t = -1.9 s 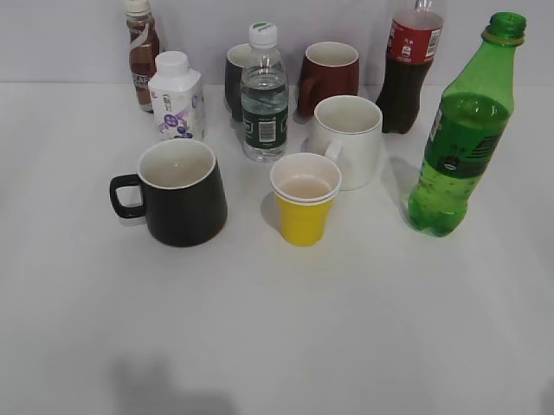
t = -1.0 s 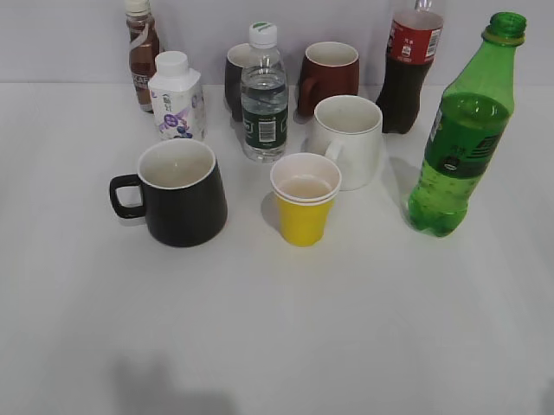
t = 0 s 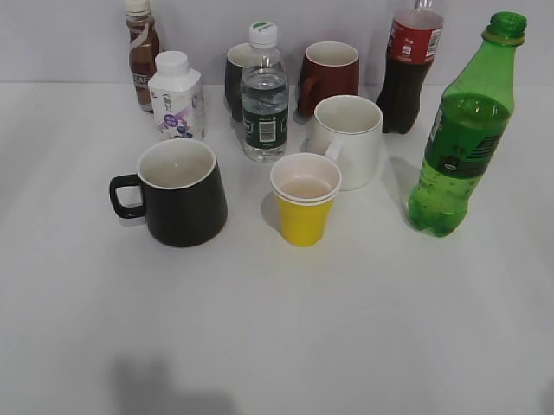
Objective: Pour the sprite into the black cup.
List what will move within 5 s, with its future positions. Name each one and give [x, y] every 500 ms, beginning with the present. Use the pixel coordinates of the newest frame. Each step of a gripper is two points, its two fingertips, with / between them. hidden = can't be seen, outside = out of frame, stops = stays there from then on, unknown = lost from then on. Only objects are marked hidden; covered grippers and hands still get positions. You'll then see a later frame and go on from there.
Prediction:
black mug with white interior: [177, 193] [177, 193] [177, 193] [177, 191] [166, 171] [155, 149] [138, 144] [130, 147] [130, 148] [130, 150] [151, 167]
green Sprite bottle: [465, 132] [465, 132] [465, 132] [465, 132] [465, 132] [465, 132] [465, 132] [465, 132] [465, 132] [466, 128] [452, 57]
robot's left gripper: outside outside [93, 197]/[120, 209] [113, 183]/[136, 191] [129, 171]/[133, 172] [112, 117]/[116, 119] [76, 90]/[81, 92] [76, 100]/[80, 102] [76, 100]/[80, 102] [76, 100]/[81, 102] [98, 113]/[103, 116]
robot's right gripper: outside outside outside outside outside outside outside [552, 193]/outside [439, 196]/[487, 187] [417, 168]/[443, 160] [423, 122]/[454, 97]

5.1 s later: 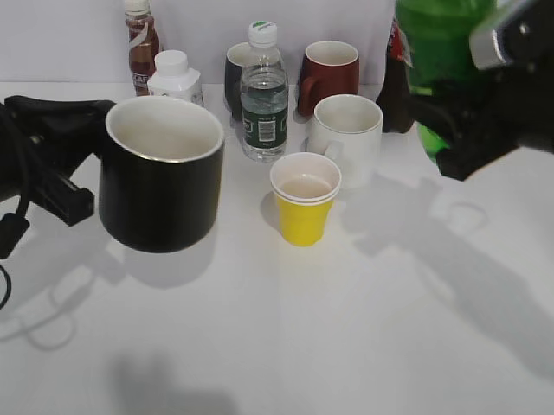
black mug with white interior: [158, 172] [188, 202] [198, 162] [222, 192] [240, 215] [243, 218] [247, 221] [247, 221] [247, 221] [222, 179] [192, 146]
green Sprite bottle: [448, 36] [406, 21] [396, 62] [408, 77] [410, 76] [408, 82] [405, 86] [405, 86] [401, 82] [401, 49] [407, 29]
robot's left gripper: [110, 112]/[114, 115] [147, 135]/[151, 138] [154, 97]/[158, 100] [181, 117]/[185, 121] [202, 141]/[206, 144] [208, 148]/[211, 151] [209, 149]/[213, 152] [209, 149]/[213, 153] [209, 149]/[213, 153] [197, 126]/[201, 129] [105, 70]/[109, 72]
robot's right gripper: [409, 100]/[440, 71] [398, 69]/[424, 27] [394, 101]/[409, 58] [410, 108]/[419, 63] [420, 89]/[423, 43] [421, 84]/[421, 38] [423, 80]/[419, 35] [423, 78]/[417, 33] [414, 80]/[411, 35] [392, 89]/[402, 43] [362, 82]/[395, 64]

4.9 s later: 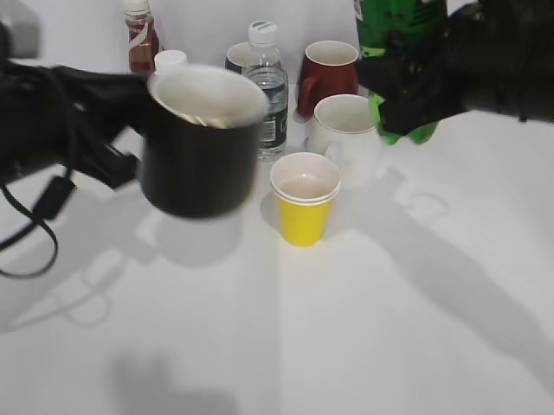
black mug with white interior: [199, 140] [169, 164] [145, 185] stops
green Sprite bottle: [402, 21] [425, 55] [443, 81] [443, 94] [443, 115] [442, 135] [433, 143] [437, 148] stops
robot's left gripper: [148, 85]/[152, 88] [75, 112]/[80, 112] [94, 160]/[99, 161] [83, 184]/[98, 187] [51, 169]/[69, 173] [14, 127]/[34, 131] [12, 126]/[33, 129] [18, 126]/[39, 131] outside/[16, 101] outside outside
robot's right gripper: [361, 64]/[394, 41] [394, 133]/[427, 123] [393, 128]/[427, 119] [393, 127]/[427, 118] [416, 123]/[450, 117] [400, 174]/[433, 167] [383, 182]/[426, 169] [388, 175]/[432, 161] [405, 97]/[460, 80] outside outside

